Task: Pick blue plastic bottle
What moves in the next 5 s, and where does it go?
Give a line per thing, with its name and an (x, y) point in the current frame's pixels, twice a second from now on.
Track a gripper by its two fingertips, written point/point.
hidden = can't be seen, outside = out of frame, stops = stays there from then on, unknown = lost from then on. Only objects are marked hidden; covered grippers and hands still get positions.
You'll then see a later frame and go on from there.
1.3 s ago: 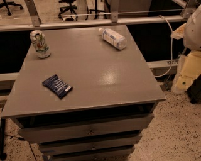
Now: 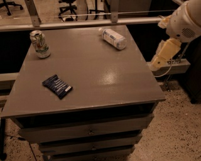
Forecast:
clear plastic bottle with blue label: (113, 38) (113, 38) (113, 38) (113, 38) (113, 38) (113, 38) (113, 38) (113, 38) (112, 38) (110, 37) (109, 36)
robot gripper: (153, 69)/(151, 65) (138, 59)/(138, 56) (136, 58)/(137, 54) (123, 53)/(123, 49) (116, 50)/(117, 45) (112, 48)/(114, 43) (108, 46)/(111, 40) (111, 44)/(114, 38) (112, 42)/(116, 35) (113, 41)/(116, 33) (114, 40)/(117, 31)

